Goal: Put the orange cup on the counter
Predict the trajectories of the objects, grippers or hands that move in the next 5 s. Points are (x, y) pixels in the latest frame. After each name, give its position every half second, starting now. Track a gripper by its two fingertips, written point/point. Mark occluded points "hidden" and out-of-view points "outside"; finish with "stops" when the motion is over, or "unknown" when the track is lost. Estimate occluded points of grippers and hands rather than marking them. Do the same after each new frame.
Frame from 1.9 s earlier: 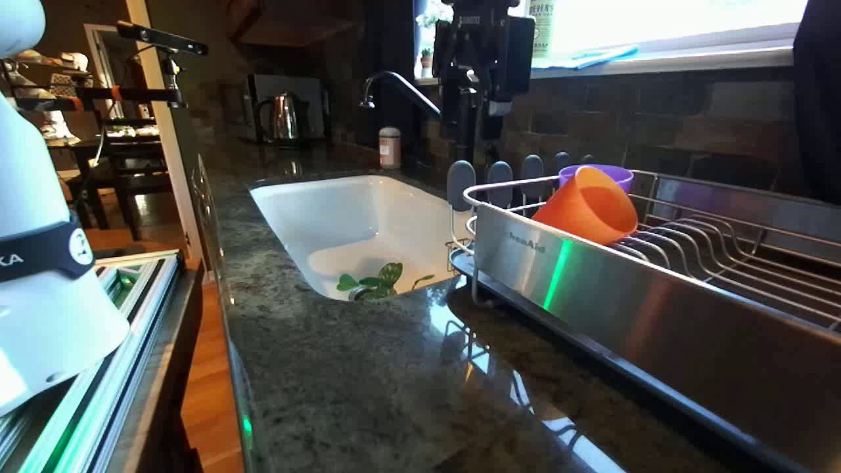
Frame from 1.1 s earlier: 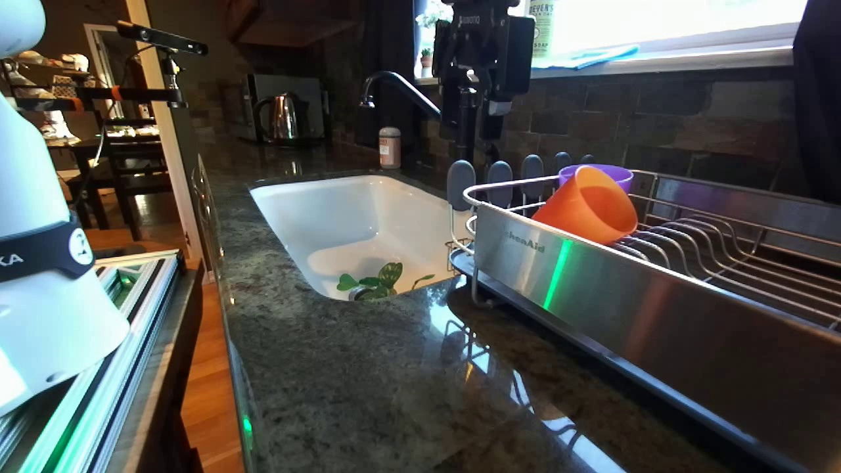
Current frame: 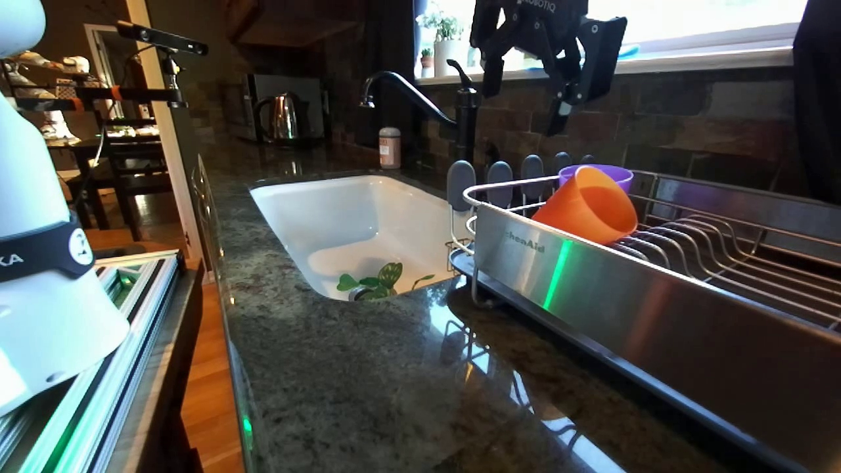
orange cup: (585, 210) (585, 210) (585, 210) (581, 211) (581, 168) (582, 122) (567, 95) (540, 85) (512, 75) (470, 90) (419, 118)
purple cup: (594, 197) (594, 197) (594, 197) (601, 197) (614, 202) (626, 207) stops
gripper: (550, 135)/(491, 100) (587, 163)/(525, 117) (602, 186)/(552, 144) (590, 181)/(575, 168) (585, 171)/(582, 170) (606, 81)/(603, 81) (530, 74)/(529, 74) (517, 70)/(515, 70) (515, 35)/(514, 36) (494, 52)/(494, 53) (450, 82)/(452, 83)

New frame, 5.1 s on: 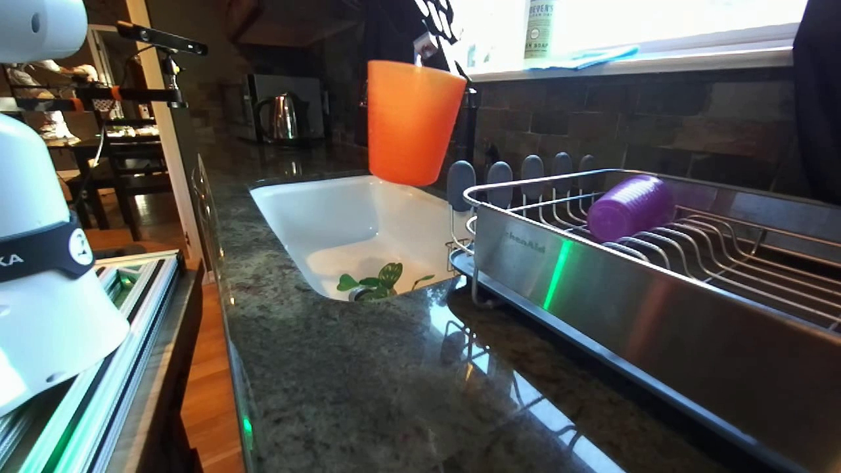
orange cup: (413, 122) (399, 127) (398, 127) (399, 136) (401, 146) (416, 194) (424, 235) (418, 240) (392, 243) (350, 252) (331, 263)
gripper: (448, 84)/(450, 85) (438, 90)/(441, 91) (438, 90)/(441, 91) (444, 88)/(447, 89) (446, 95)/(449, 96) (454, 151)/(457, 151) (463, 196)/(465, 196) (465, 196)/(467, 195) (425, 197)/(428, 197) (384, 205)/(387, 205) (369, 229)/(373, 229)

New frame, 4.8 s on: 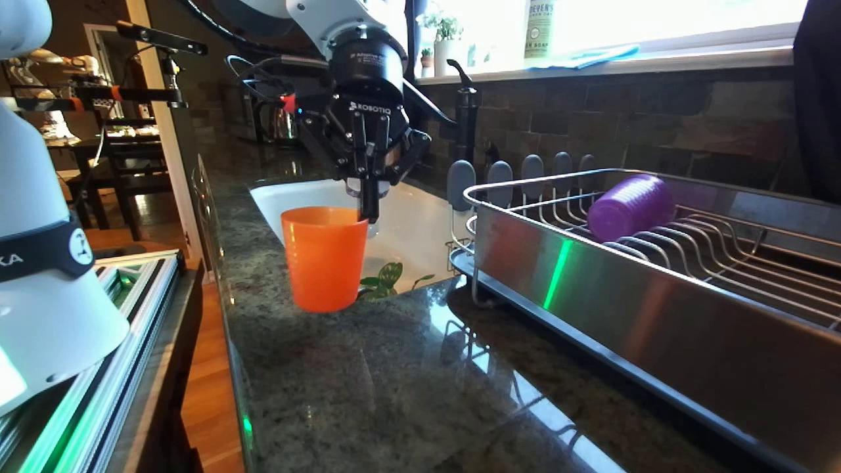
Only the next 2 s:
orange cup: (325, 258) (342, 271) (371, 278) stops
gripper: (371, 220)/(374, 220) (386, 231)/(389, 231) (416, 242)/(419, 242) (406, 246)/(436, 243) (409, 184)/(475, 178)

